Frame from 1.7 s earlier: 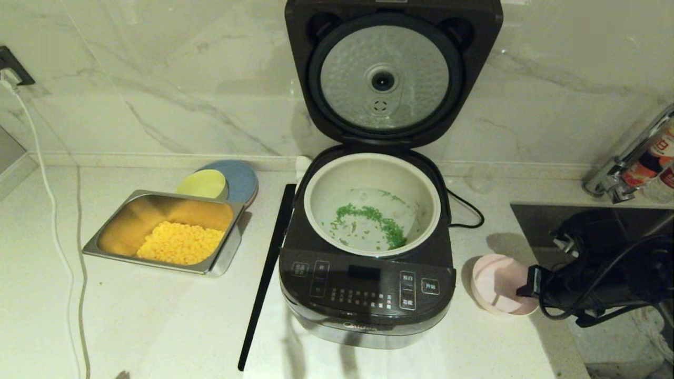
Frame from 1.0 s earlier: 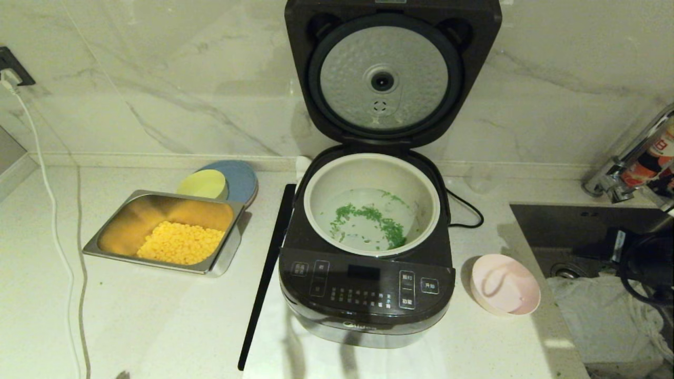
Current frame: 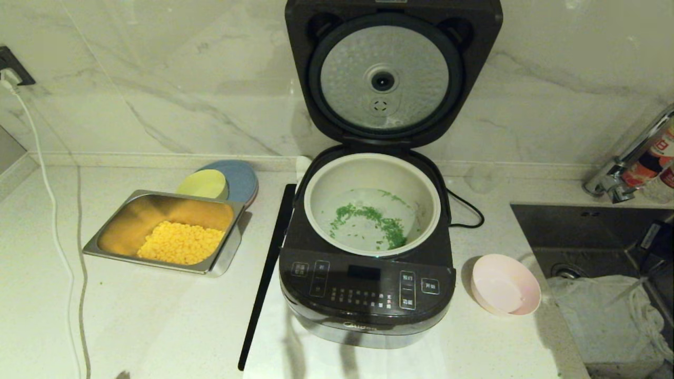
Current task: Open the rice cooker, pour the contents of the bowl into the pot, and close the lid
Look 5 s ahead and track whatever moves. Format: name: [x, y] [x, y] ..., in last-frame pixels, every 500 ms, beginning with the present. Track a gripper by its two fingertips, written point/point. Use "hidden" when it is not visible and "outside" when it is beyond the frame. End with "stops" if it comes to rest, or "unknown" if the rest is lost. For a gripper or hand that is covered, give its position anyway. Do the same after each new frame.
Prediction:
robot's right gripper: [654, 226]/[655, 227] [667, 217]/[668, 218] [662, 209]/[663, 209] [661, 202]/[662, 202] [649, 192]/[650, 192] [636, 183]/[637, 183] [630, 174]/[631, 175] [627, 170]/[628, 170] [626, 167]/[627, 167] [625, 165]/[626, 165] [627, 157]/[629, 158]

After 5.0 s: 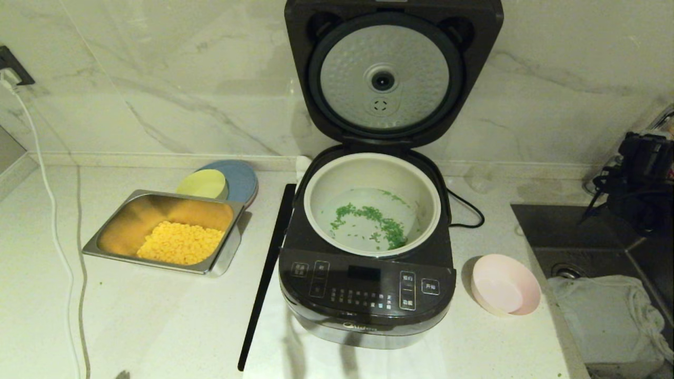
dark rice cooker lid: [388, 65] [388, 65] [388, 65] [387, 65] [387, 65] [386, 69] [385, 92] [381, 137] [373, 184] [370, 199] [370, 202]
robot's right gripper: [627, 157]/[629, 158] [614, 109]/[615, 109] [570, 58]/[571, 58] [536, 20]/[536, 21] [492, 2]/[492, 3] outside [447, 23]/[447, 24] [444, 94]/[445, 95] [432, 153]/[433, 154] [419, 193]/[420, 193] [414, 208]/[414, 209]

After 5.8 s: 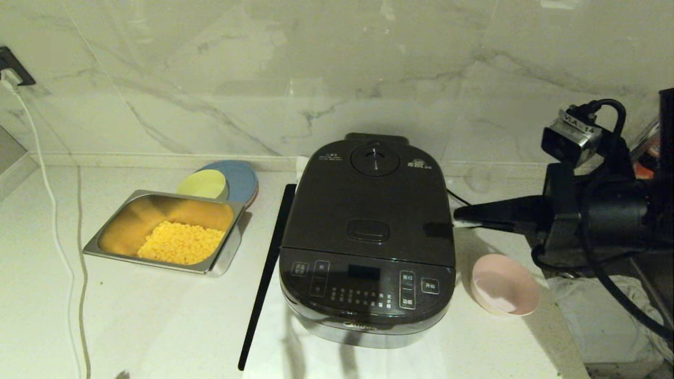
robot's right gripper: [450, 193]/[450, 193] [448, 265]/[449, 265] [437, 285]/[437, 285] [430, 280]/[430, 280] [431, 274]/[431, 274] [437, 264]/[437, 264] [438, 263]/[439, 264] [441, 266]/[441, 266] [442, 268]/[442, 268] [439, 272]/[439, 272] [438, 274]/[438, 274]

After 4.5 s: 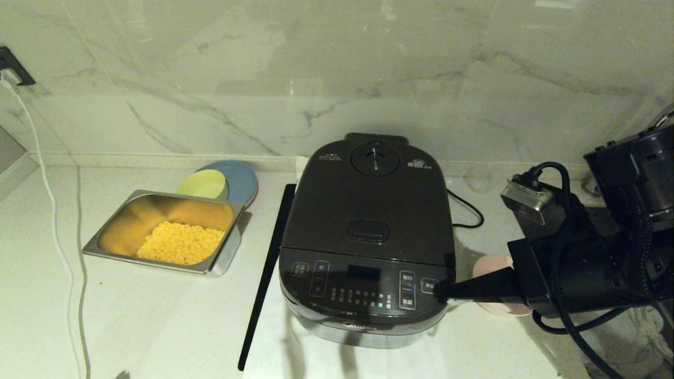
robot's right gripper: [439, 272]/[439, 272] [438, 275]/[438, 275] [436, 270]/[437, 271] [435, 268]/[436, 268] [435, 269]/[436, 269] [434, 270]/[435, 271] [426, 261]/[427, 261] [420, 259]/[420, 259] [419, 258]/[419, 259] [416, 262]/[416, 262] [415, 268]/[416, 269]

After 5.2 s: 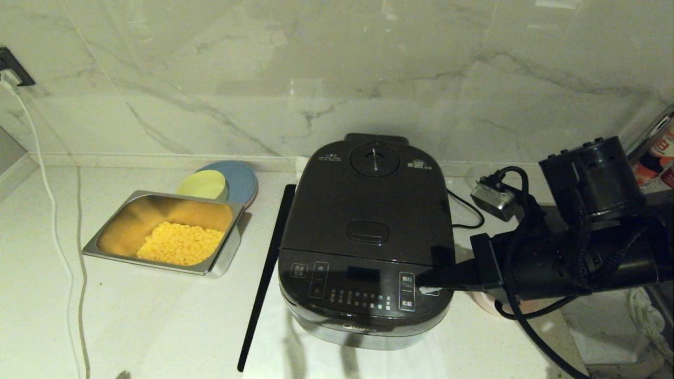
robot's right gripper: [416, 271]/[416, 271] [418, 269]/[418, 269] [429, 257]/[429, 258] [443, 244]/[443, 244] [450, 234]/[451, 234] [462, 220]/[462, 221] [475, 199]/[476, 199] [486, 188]/[487, 189] [514, 172]/[515, 173] [606, 156]/[607, 157] outside

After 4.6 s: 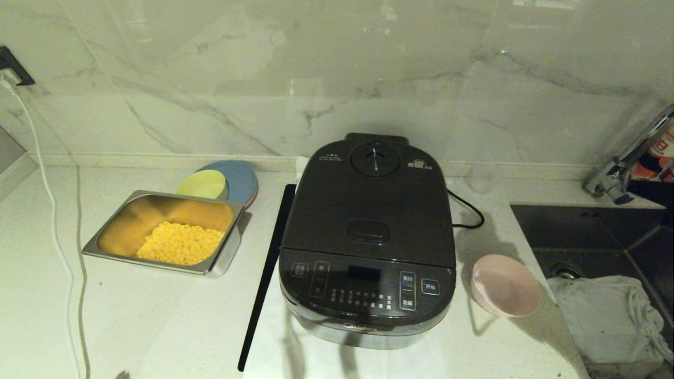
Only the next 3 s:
robot's right gripper: [626, 159]/[627, 160] outside outside outside outside outside outside

